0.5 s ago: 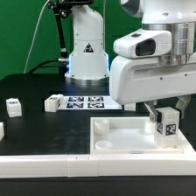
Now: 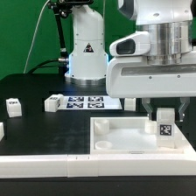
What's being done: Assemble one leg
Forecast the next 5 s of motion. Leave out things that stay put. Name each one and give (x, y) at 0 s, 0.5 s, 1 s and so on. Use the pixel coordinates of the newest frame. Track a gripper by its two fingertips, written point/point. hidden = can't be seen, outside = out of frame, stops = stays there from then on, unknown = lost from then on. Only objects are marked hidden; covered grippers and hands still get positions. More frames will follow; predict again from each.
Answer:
gripper: (158, 121)/(174, 121) (159, 120)/(173, 122) (160, 119)/(171, 123) (152, 119)/(183, 124) (151, 123)/(188, 122) (151, 128)/(185, 123) (161, 127)/(176, 125) (158, 126)/(175, 126) (159, 124)/(172, 128) (161, 123)/(168, 129) (158, 120)/(176, 132)

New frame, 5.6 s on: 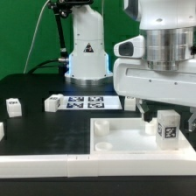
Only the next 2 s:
white table leg with tags: (168, 130) (168, 130) (168, 130) (161, 130) (153, 130)
white square tabletop: (137, 141) (137, 141) (137, 141) (130, 139) (123, 138)
gripper: (151, 122)/(185, 129) (152, 123)/(190, 124) (152, 125)/(184, 124) (160, 124)/(176, 125) (149, 123)/(165, 126)

